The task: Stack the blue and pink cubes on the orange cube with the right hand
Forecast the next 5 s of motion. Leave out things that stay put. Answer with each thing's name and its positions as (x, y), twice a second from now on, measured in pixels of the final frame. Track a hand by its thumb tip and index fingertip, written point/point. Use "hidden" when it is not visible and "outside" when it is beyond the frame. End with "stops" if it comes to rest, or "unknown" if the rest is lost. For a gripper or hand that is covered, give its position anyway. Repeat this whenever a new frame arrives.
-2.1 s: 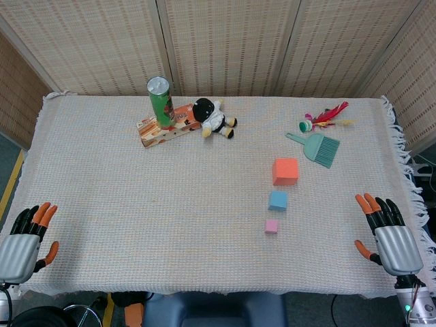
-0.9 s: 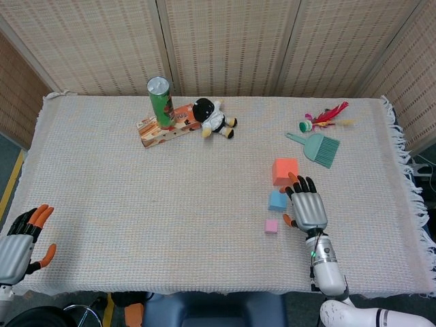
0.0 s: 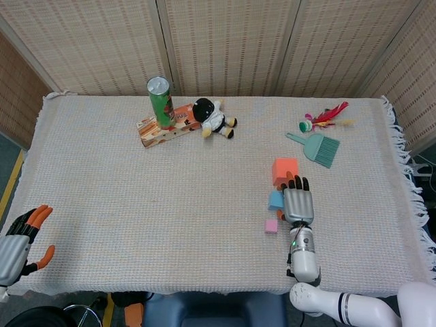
blue cube: (277, 200) (276, 198) (279, 180) (279, 165) (285, 164) (290, 164) stops
left hand: (53, 246)/(52, 208) (53, 245)/(52, 208) (54, 246)/(54, 208) (57, 245)/(57, 209) (57, 244)/(57, 208) (58, 245)/(58, 208) (59, 245)/(59, 209) (59, 246)/(60, 210) (59, 246)/(59, 210) (60, 246)/(61, 210) (63, 249)/(65, 213)
right hand: (279, 211)/(277, 189) (278, 206)/(277, 189) (281, 189)/(278, 170) (282, 173)/(278, 154) (286, 172)/(283, 153) (292, 172)/(289, 153) (291, 172)/(288, 155) (292, 173)/(289, 155) (293, 174)/(290, 152) (295, 180)/(289, 147) (293, 220)/(291, 189)

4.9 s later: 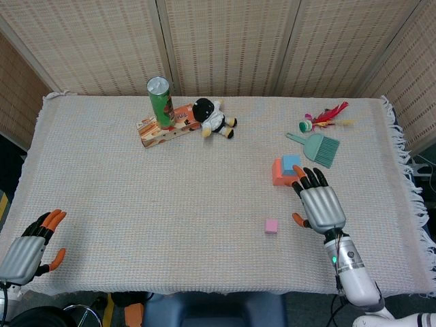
pink cube: (271, 226) (271, 226) (271, 226) (270, 225) (272, 208) (278, 173) (289, 155) (298, 159) (298, 159) (293, 160) (295, 160)
right hand: (294, 215)/(292, 183) (291, 240)/(284, 213) (277, 236)/(273, 216) (271, 231)/(269, 218) (272, 215)/(269, 201) (279, 180)/(276, 166) (289, 162)/(287, 147) (299, 166)/(297, 152) (299, 166)/(296, 152) (295, 167)/(292, 153) (296, 167)/(293, 150)

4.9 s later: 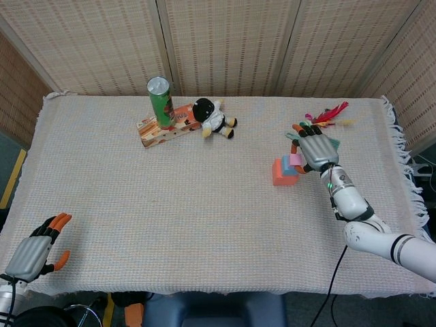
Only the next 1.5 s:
left hand: (69, 251)/(72, 216) (68, 251)/(70, 216) (65, 247)/(66, 211) (62, 240)/(62, 205)
right hand: (296, 167)/(294, 153) (299, 167)/(292, 139) (320, 193)/(315, 153) (350, 232)/(352, 187)

